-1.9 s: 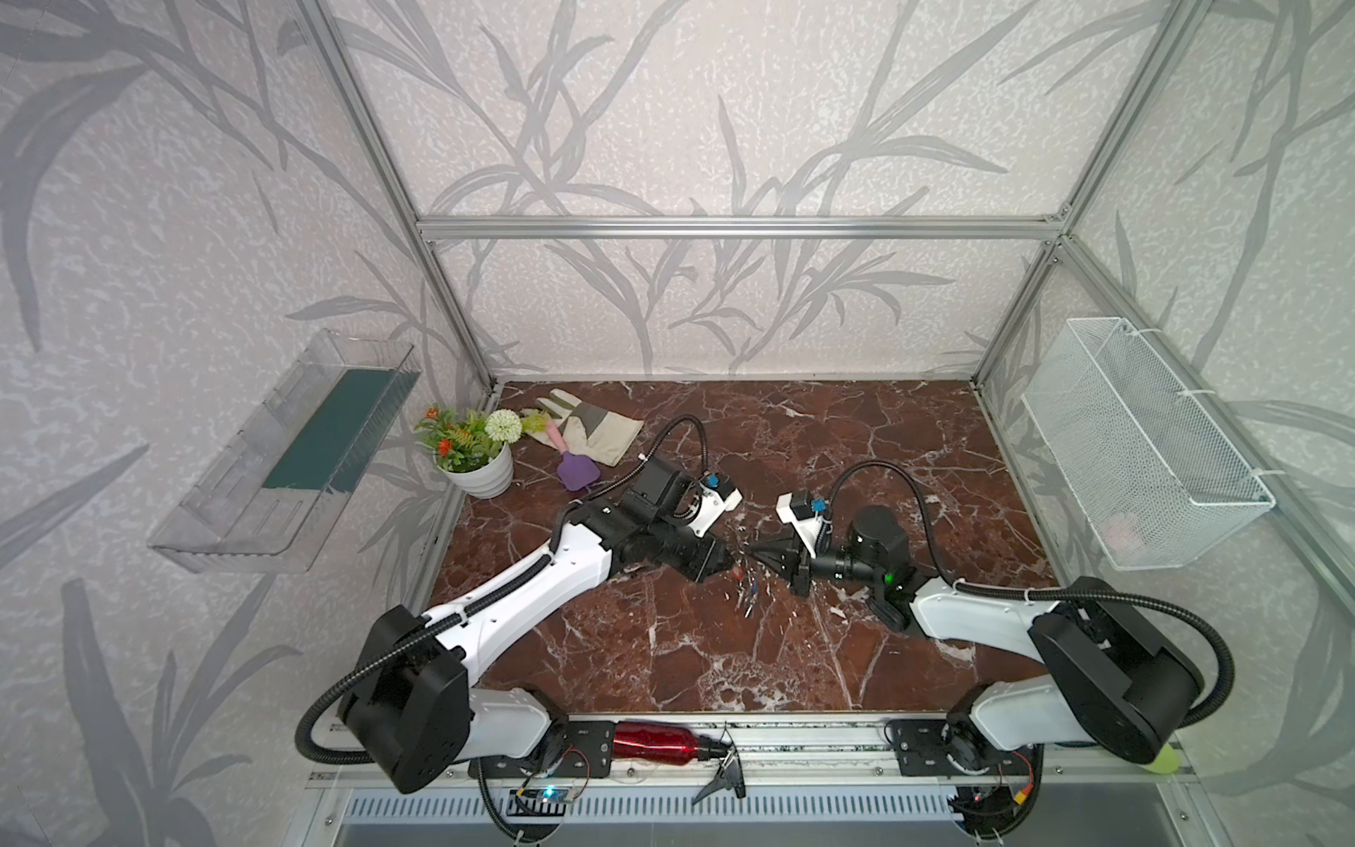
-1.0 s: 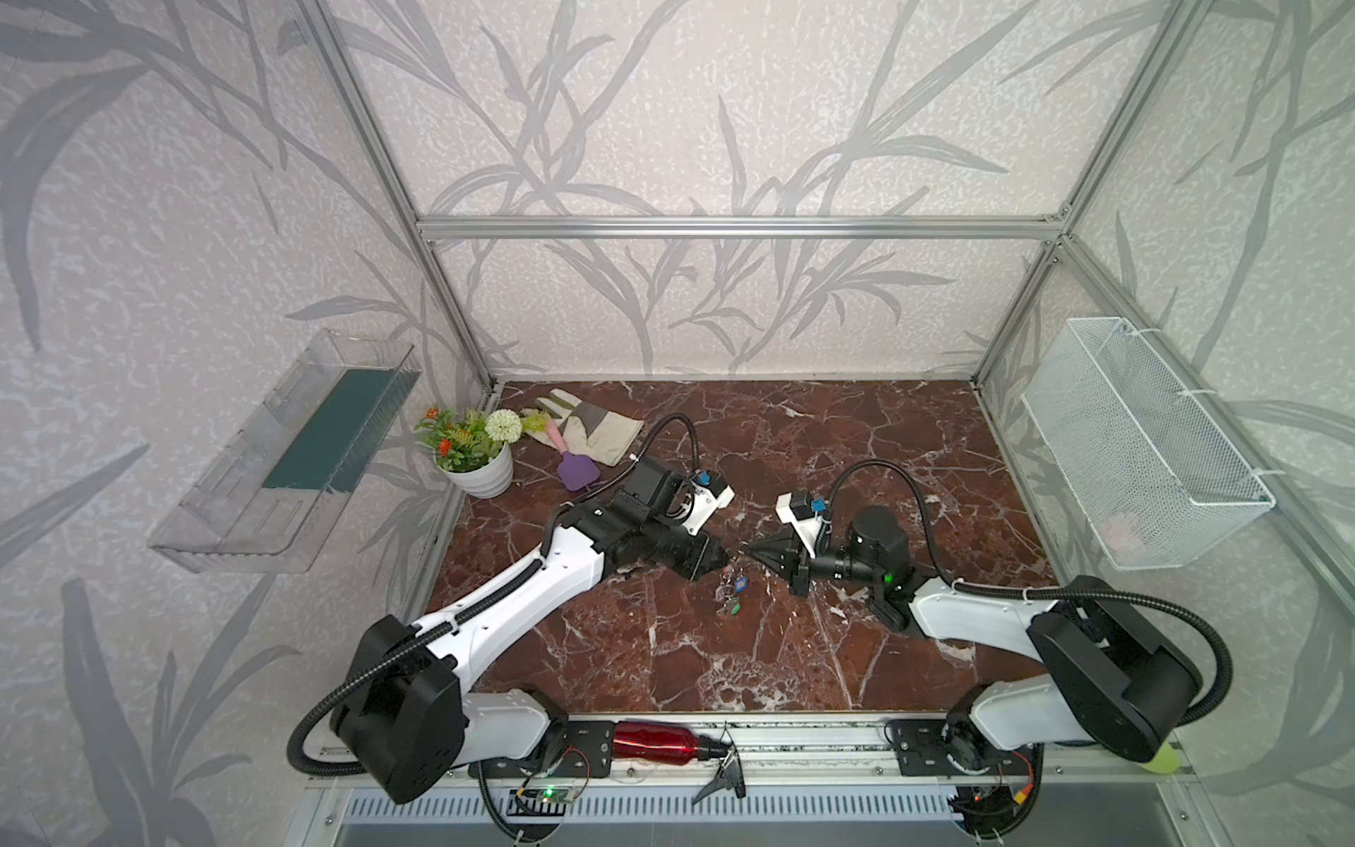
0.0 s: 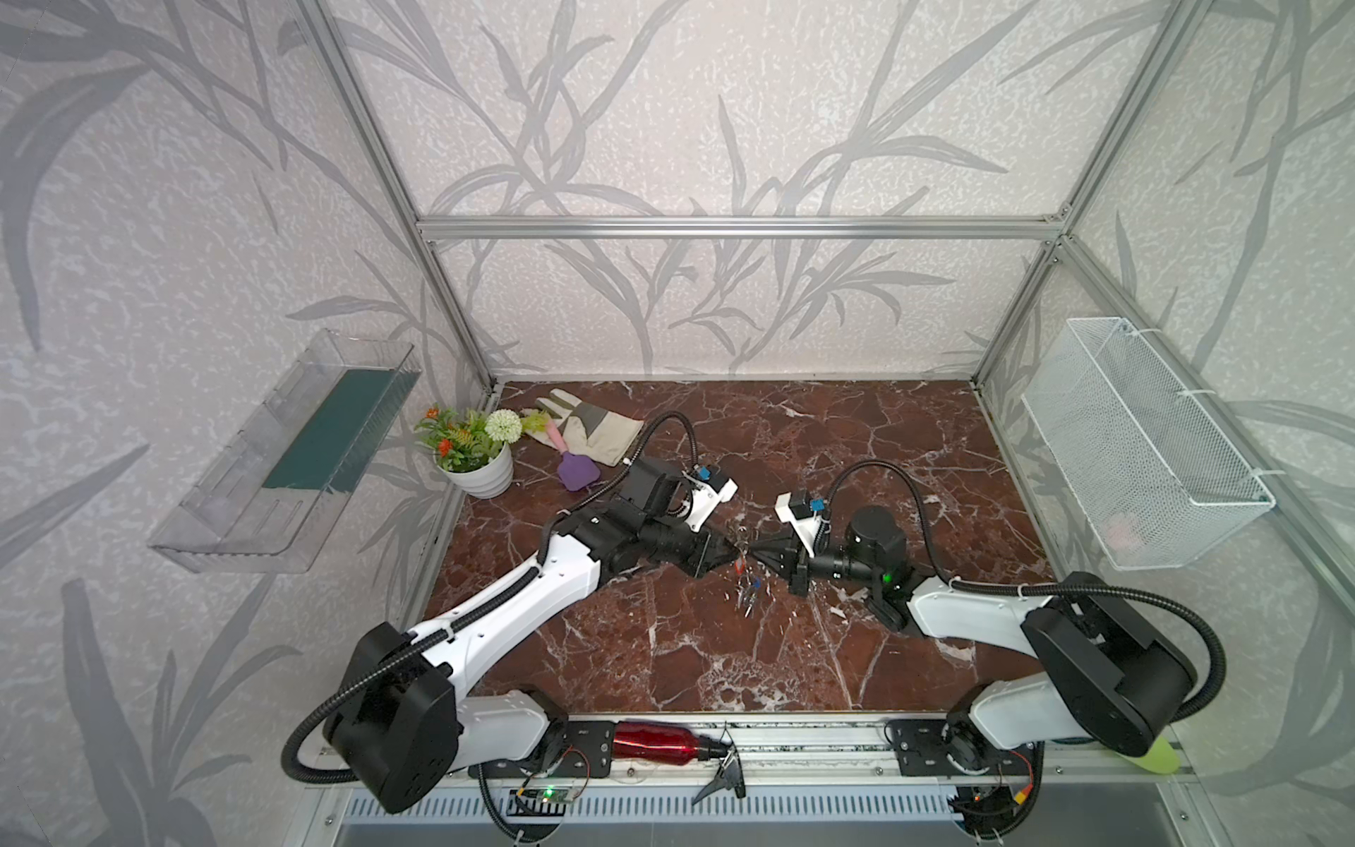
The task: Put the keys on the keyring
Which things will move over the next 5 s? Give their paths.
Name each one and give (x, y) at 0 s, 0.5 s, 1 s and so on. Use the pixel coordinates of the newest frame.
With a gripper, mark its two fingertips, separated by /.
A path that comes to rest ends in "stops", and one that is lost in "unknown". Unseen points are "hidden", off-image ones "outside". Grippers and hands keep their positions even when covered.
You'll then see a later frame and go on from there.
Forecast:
metal keyring with keys: (747, 574) (743, 572) (743, 572) (738, 570) (737, 568) (739, 570) (741, 570) (751, 570) (763, 571) (772, 574) (777, 580)
key with red tag: (739, 563) (739, 561) (737, 561) (737, 556) (737, 553) (734, 562) (724, 570) (719, 572) (717, 576) (712, 583) (704, 596)
left gripper: (741, 553)/(739, 557) (739, 553)/(737, 557) (737, 551)/(735, 555) (737, 547)/(735, 553) (737, 545)/(735, 551) (735, 555)/(733, 560) (724, 562)/(722, 566) (715, 562)/(713, 567) (712, 563)/(709, 568) (704, 570)/(701, 578) (690, 586)/(686, 598)
right gripper: (747, 548)/(747, 555) (745, 546)/(745, 553) (745, 546)/(745, 553) (745, 543)/(745, 549) (745, 540)/(745, 547) (743, 543)/(743, 549) (741, 546)/(741, 553) (754, 545)/(754, 552) (775, 543)/(775, 550) (789, 545)/(789, 552) (793, 554)/(793, 560)

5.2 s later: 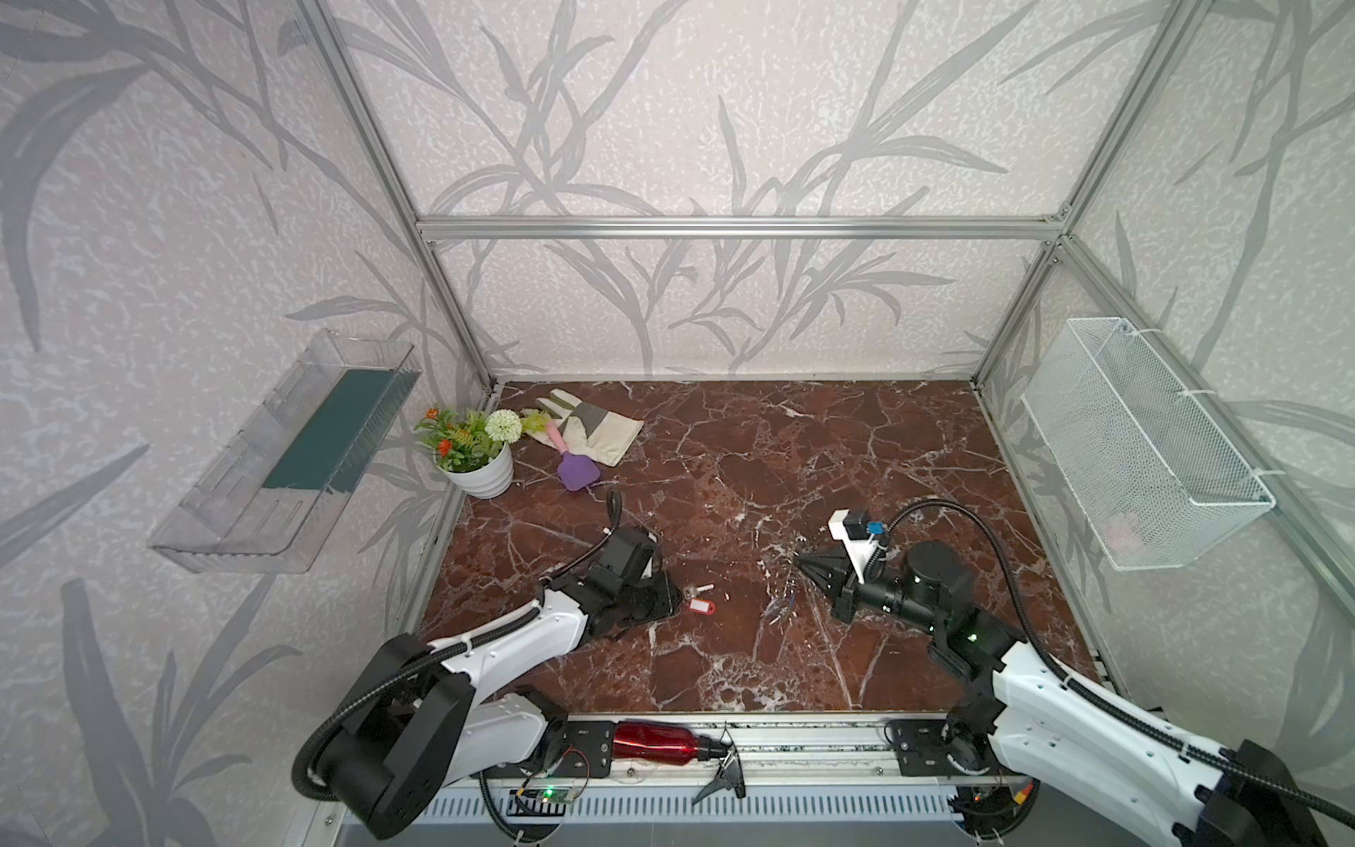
metal keyring with keys: (779, 582) (771, 578) (756, 575) (754, 576) (754, 576) (754, 576) (752, 574) (755, 572) (766, 566) (788, 556) (804, 554)
left gripper: (684, 593)/(680, 606) (702, 548)/(693, 570) (738, 542)/(734, 548) (750, 538)/(746, 546) (752, 541)/(749, 551) (752, 543)/(749, 551) (752, 544)/(749, 551) (753, 546)/(751, 552) (757, 536)/(754, 543) (785, 526)/(784, 534) (809, 526)/(809, 534)
right gripper: (794, 557)/(794, 563) (774, 549)/(774, 555) (758, 548)/(758, 554) (754, 549)/(754, 556) (752, 547)/(752, 554) (752, 546)/(752, 553) (753, 545)/(753, 551) (762, 529)/(766, 542) (784, 500)/(783, 513) (802, 493)/(801, 506) (809, 503)/(813, 515)

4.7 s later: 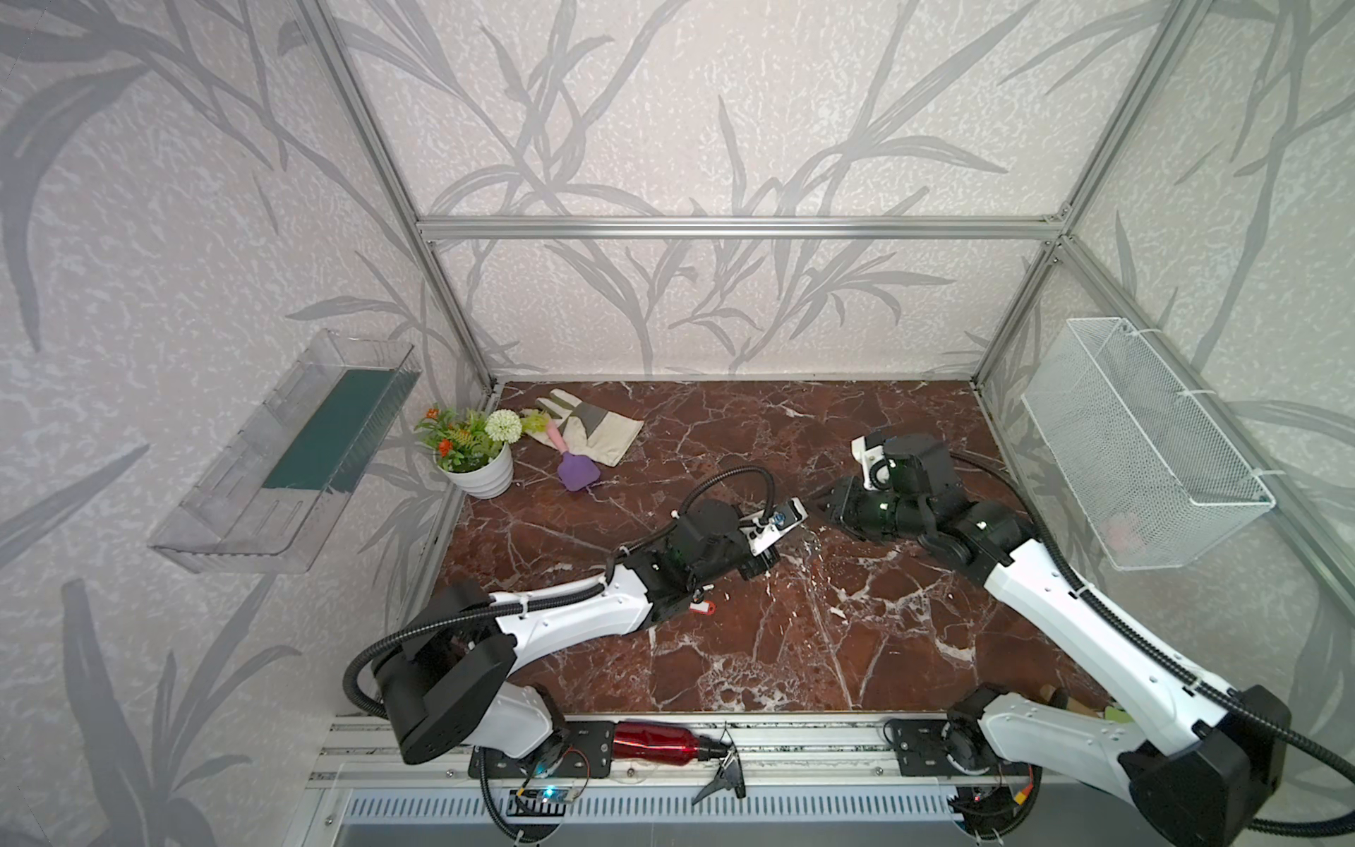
metal keyring with keys: (800, 551) (807, 557) (808, 562) (810, 563) (811, 563) (808, 560) (792, 548) (761, 522) (756, 531) (762, 534) (771, 526)
left gripper: (802, 523)/(802, 531) (813, 527)/(813, 536) (815, 533)/(815, 541) (816, 535)/(816, 543) (818, 536)/(818, 545) (811, 536)/(811, 544) (788, 528)/(788, 536) (750, 502)/(748, 510) (756, 489)/(754, 506) (769, 502)/(766, 512) (774, 491)/(773, 500)
right gripper: (807, 498)/(809, 510) (811, 506)/(815, 519) (809, 506)/(813, 521) (808, 509)/(813, 522) (807, 511)/(813, 524) (804, 514)/(810, 526) (795, 513)/(799, 523) (776, 488)/(779, 495) (773, 498)/(775, 504) (769, 500)/(771, 508) (778, 493)/(781, 504)

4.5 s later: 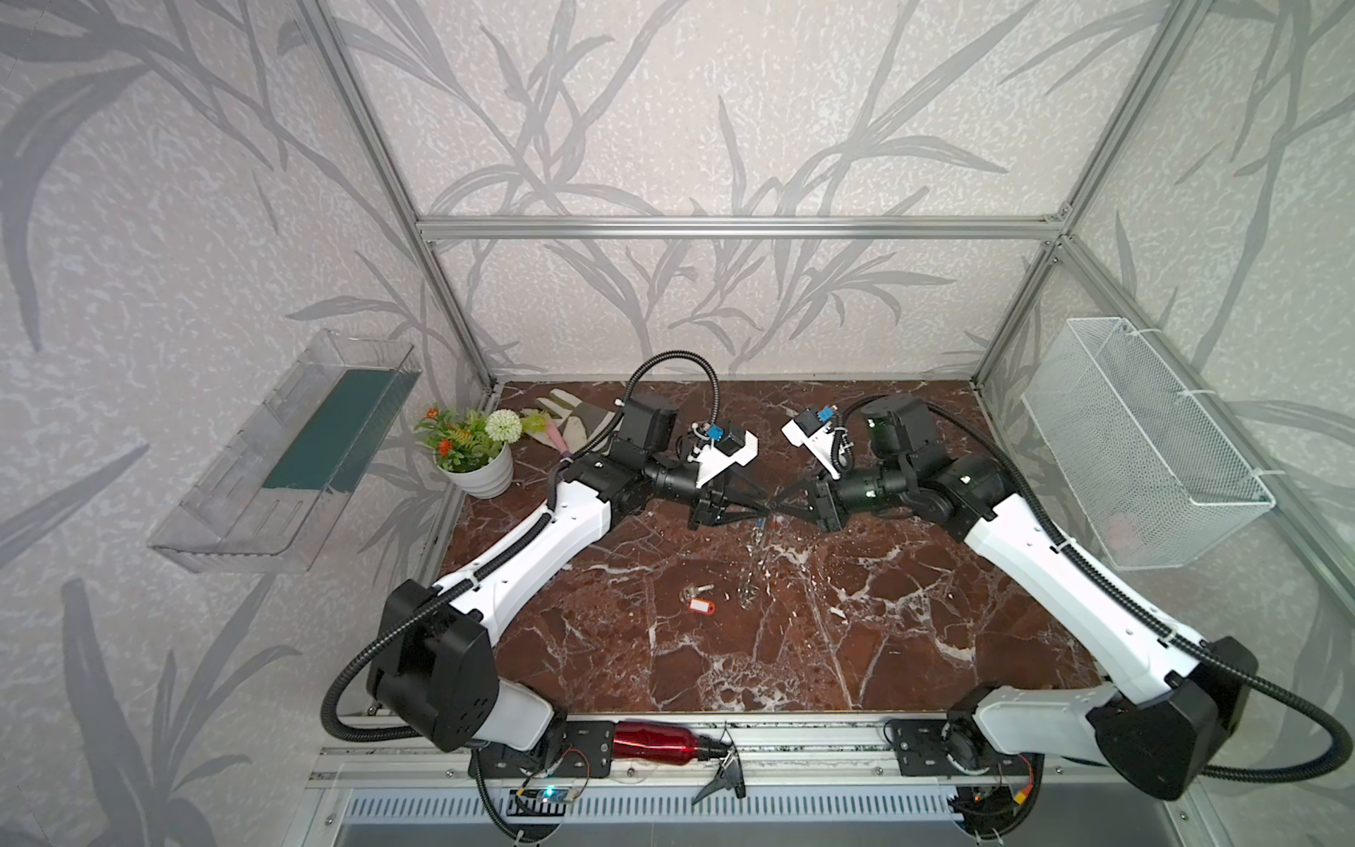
metal keyring with keys: (762, 534) (771, 526) (779, 518) stops
left gripper: (769, 502)/(766, 512) (774, 491)/(773, 500) (780, 481)/(779, 487) (785, 470)/(785, 474) (792, 474)/(792, 480) (796, 474)/(796, 481) (794, 473)/(794, 479) stops
right gripper: (769, 500)/(771, 508) (778, 493)/(781, 504) (787, 486)/(792, 500) (796, 479)/(802, 495) (796, 461)/(801, 476) (803, 461)/(805, 476) (800, 467)/(800, 478) (800, 466)/(800, 479) (798, 468)/(798, 479) stops

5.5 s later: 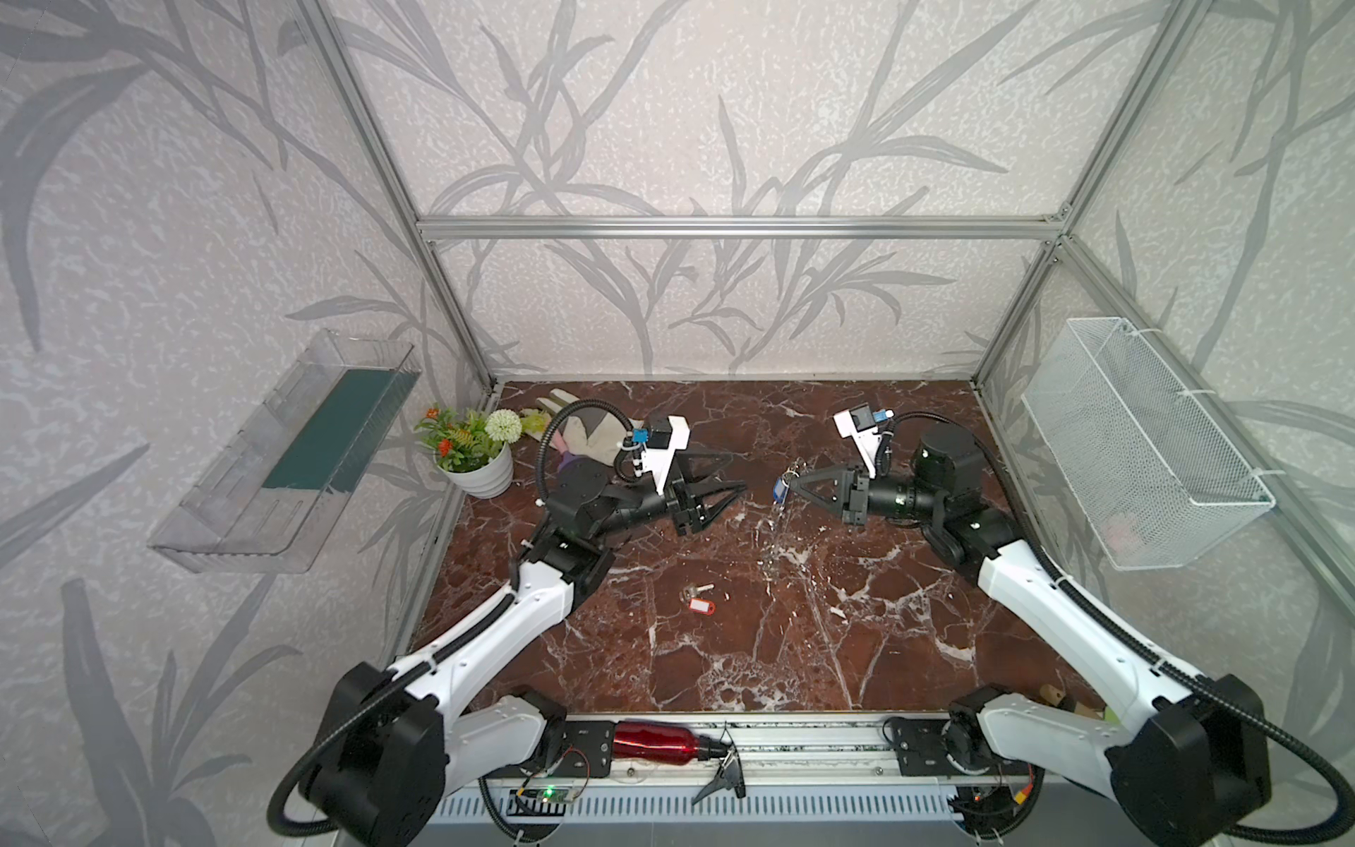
metal keyring with keys: (779, 517) (752, 553) (752, 572) stops
left gripper: (737, 455)/(747, 487) (711, 483)/(701, 500) (699, 500)/(688, 519) (705, 508)/(693, 526) (709, 510)/(697, 527) (718, 522)/(708, 535) (739, 543)/(733, 551) (757, 547)/(751, 557) (766, 549)/(761, 558) stops
right gripper: (788, 481)/(790, 487) (760, 519)/(760, 525) (760, 542)/(760, 548) stops

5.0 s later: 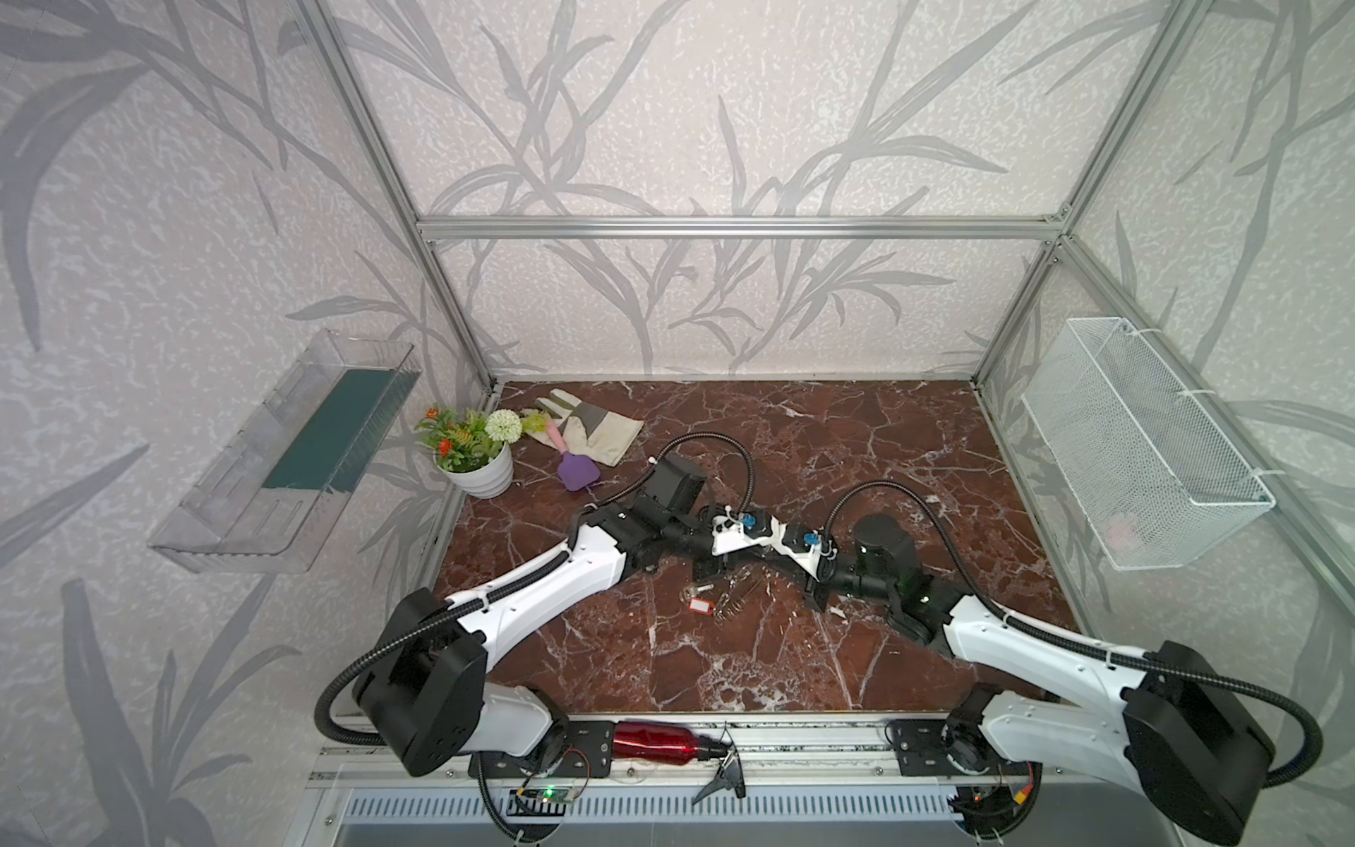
metal keyring with keys: (743, 576) (743, 576) (745, 576) (746, 578) (750, 573) (763, 555) (775, 530) (779, 521) stops
left gripper: (771, 551)/(766, 559) (771, 551)/(766, 559) (764, 548)/(760, 557) (763, 548)/(759, 557) (767, 545)/(763, 553) (771, 528)/(768, 535) (780, 497)/(777, 503) (783, 489)/(781, 495) stops
right gripper: (764, 551)/(764, 557) (764, 551)/(764, 557) (764, 551)/(764, 557) (763, 551)/(763, 557) (773, 543)/(771, 551) (808, 504)/(797, 519) (816, 485)/(809, 500) (809, 470)/(807, 487) (802, 472)/(796, 487) stops

